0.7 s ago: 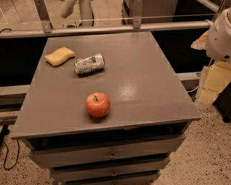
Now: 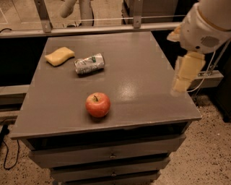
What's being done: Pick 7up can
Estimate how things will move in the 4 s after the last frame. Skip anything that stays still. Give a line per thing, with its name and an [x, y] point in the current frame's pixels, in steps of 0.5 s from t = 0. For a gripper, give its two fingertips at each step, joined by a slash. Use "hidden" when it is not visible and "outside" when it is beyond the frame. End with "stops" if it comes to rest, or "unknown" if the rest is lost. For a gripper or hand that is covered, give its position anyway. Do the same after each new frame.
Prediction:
silver 7up can: [90, 64] [90, 64] [90, 64] [90, 64] [90, 64] [90, 64] [91, 63] [93, 59] [96, 51]
robot gripper: [177, 94]/[169, 38] [134, 78]/[130, 27] [106, 74]/[105, 28] [85, 75]/[88, 35] [77, 79]/[82, 42] [77, 82]/[82, 49] [77, 75]/[81, 54] [79, 66]/[82, 52] [83, 55]/[88, 42]

